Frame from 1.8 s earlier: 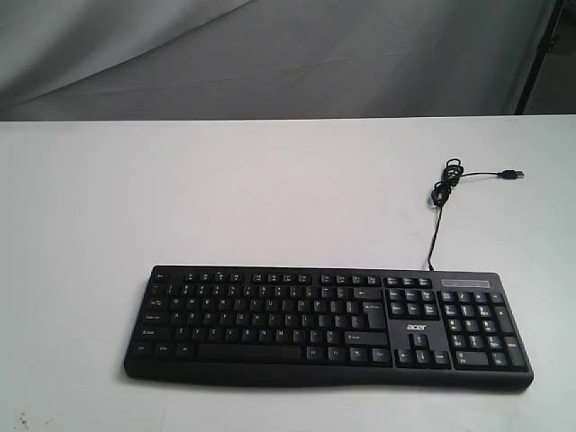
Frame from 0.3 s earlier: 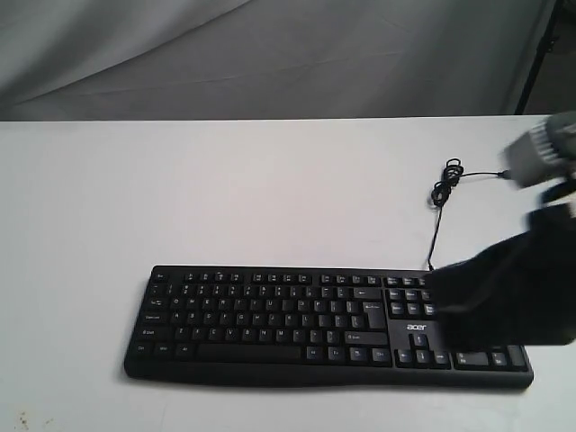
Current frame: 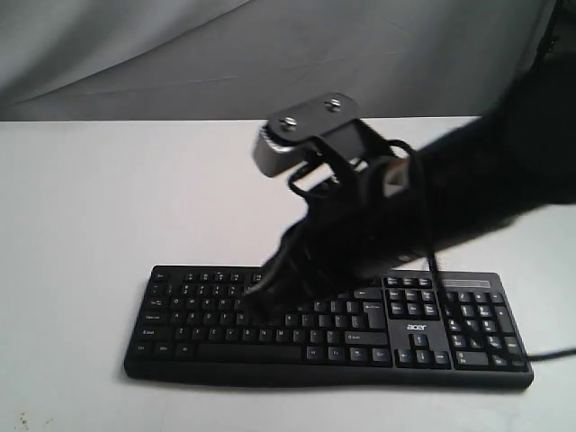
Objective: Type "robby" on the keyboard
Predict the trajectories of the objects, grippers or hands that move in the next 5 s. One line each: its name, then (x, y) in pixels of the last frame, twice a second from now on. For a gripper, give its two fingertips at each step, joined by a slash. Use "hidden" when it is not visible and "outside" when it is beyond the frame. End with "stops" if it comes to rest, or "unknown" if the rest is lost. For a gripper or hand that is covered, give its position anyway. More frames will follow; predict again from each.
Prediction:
robot's right gripper: (269, 275)/(269, 275) (207, 260)/(207, 260) (209, 288)/(209, 288) (212, 295)/(212, 295) (217, 300)/(217, 300) (219, 303)/(219, 303) (295, 287)/(295, 287) (304, 297)/(304, 297) (300, 295)/(300, 295) (302, 300)/(302, 300) (253, 297)/(253, 297)

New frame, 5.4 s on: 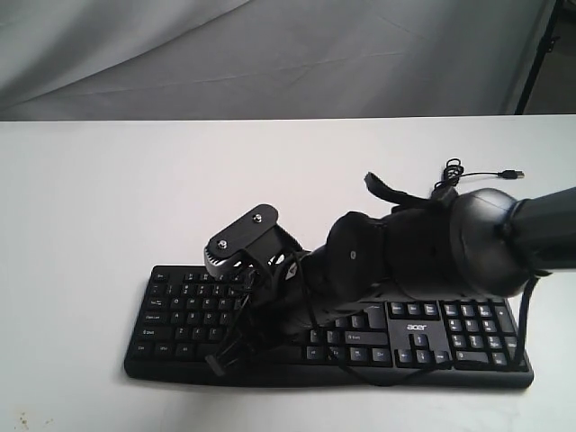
robot's right gripper: (241, 326)/(241, 326) (244, 330)/(244, 330) (245, 332)/(245, 332) (245, 331)/(245, 331) (237, 269)/(237, 269) (247, 289)/(247, 289) (253, 292)/(253, 292) (253, 300)/(253, 300) (297, 252)/(297, 252) (402, 274)/(402, 274) outside

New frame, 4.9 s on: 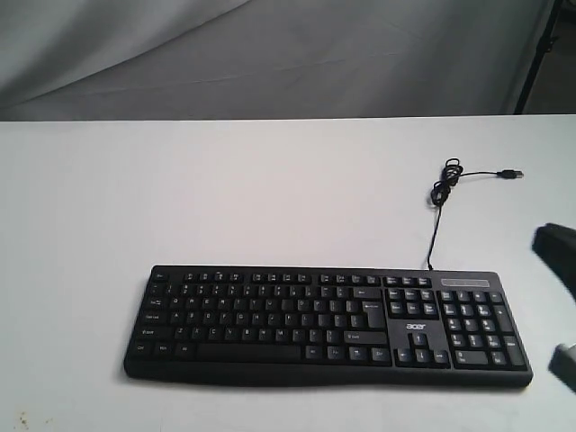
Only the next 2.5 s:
robot's right gripper: (548, 238)/(548, 238) outside outside outside stops

